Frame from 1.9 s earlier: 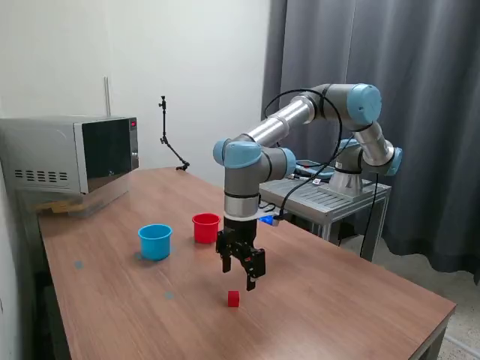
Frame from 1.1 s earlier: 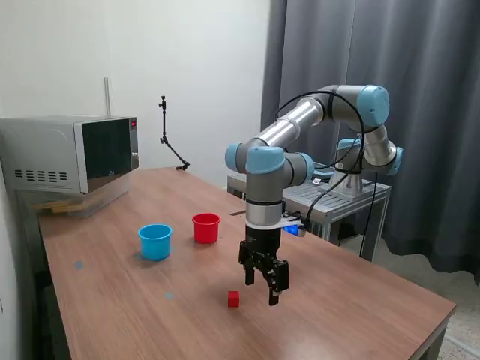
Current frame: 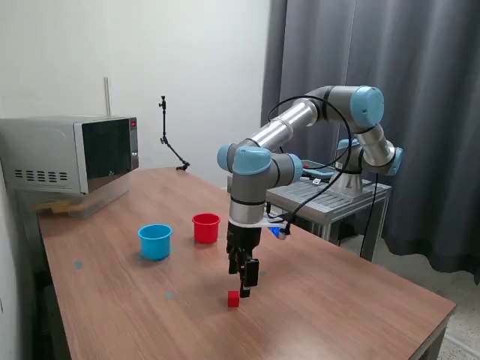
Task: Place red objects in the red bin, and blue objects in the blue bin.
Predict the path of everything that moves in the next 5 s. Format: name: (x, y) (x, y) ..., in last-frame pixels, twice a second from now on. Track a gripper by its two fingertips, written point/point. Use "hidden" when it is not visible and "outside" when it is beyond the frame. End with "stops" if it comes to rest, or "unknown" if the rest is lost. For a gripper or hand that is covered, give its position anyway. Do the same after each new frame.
black robot gripper: (233, 273)/(245, 295) (229, 274)/(239, 297) (229, 274)/(240, 298) (234, 277)/(246, 301) (239, 281)/(253, 304) (237, 280)/(252, 303) (236, 280)/(250, 303) (237, 282)/(251, 306) (238, 284)/(252, 308) (241, 293)/(247, 305) (241, 300)/(243, 302)

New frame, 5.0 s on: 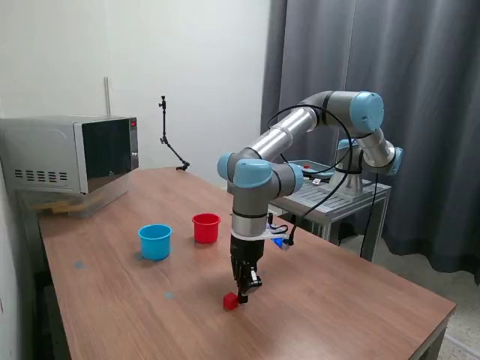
red cube: (230, 301) (230, 301) (230, 301) (230, 301) (230, 301) (230, 301) (229, 301) (220, 292) (195, 258) (180, 233) (185, 220)
black robot gripper: (241, 300)/(243, 302) (241, 298)/(244, 304) (236, 287)/(249, 308) (230, 283)/(245, 306) (228, 283)/(243, 306) (227, 287)/(240, 306) (229, 294)/(237, 305) (222, 288)/(228, 295) (197, 256)/(201, 261) (183, 232)/(184, 236) (187, 218)/(188, 223)

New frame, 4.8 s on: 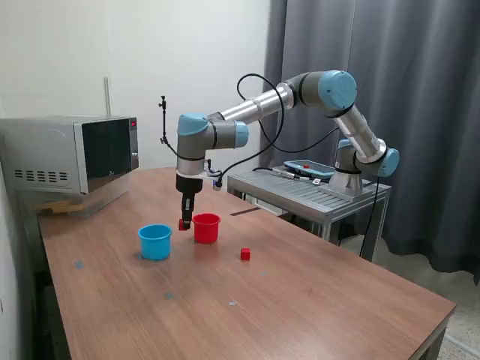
red cube: (183, 224) (189, 212) (195, 209) (201, 211) hidden hidden hidden hidden hidden hidden hidden
black robot gripper: (185, 223)/(186, 227) (191, 212)/(191, 216) (196, 208)/(197, 212) (202, 209)/(203, 214) (199, 205)/(203, 214) (224, 198)/(226, 207) (248, 214)/(254, 228) (262, 229)/(273, 245) (256, 233)/(268, 247) (248, 235)/(262, 249) (244, 238)/(258, 252)

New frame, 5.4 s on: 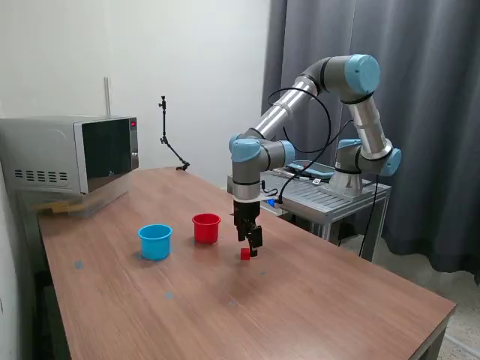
red cube: (245, 254) (245, 254) (245, 254) (245, 254) (245, 254) (243, 248) (230, 226) (216, 209) (211, 205) hidden hidden
black robot gripper: (241, 240)/(253, 256) (243, 245)/(253, 261) (244, 246)/(253, 263) (244, 249)/(251, 262) (245, 253)/(249, 260) (243, 248)/(246, 253) (231, 226)/(233, 231) (217, 209)/(218, 214) (212, 205)/(212, 210) (212, 202)/(212, 210) (215, 186)/(218, 196)

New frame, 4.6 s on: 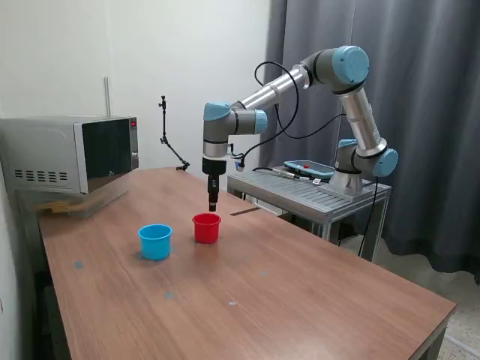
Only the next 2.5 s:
black robot gripper: (212, 201)/(212, 210) (216, 182)/(219, 192) (222, 159)/(229, 169) (239, 123)/(251, 131) (254, 115)/(272, 123) (270, 108)/(293, 114)

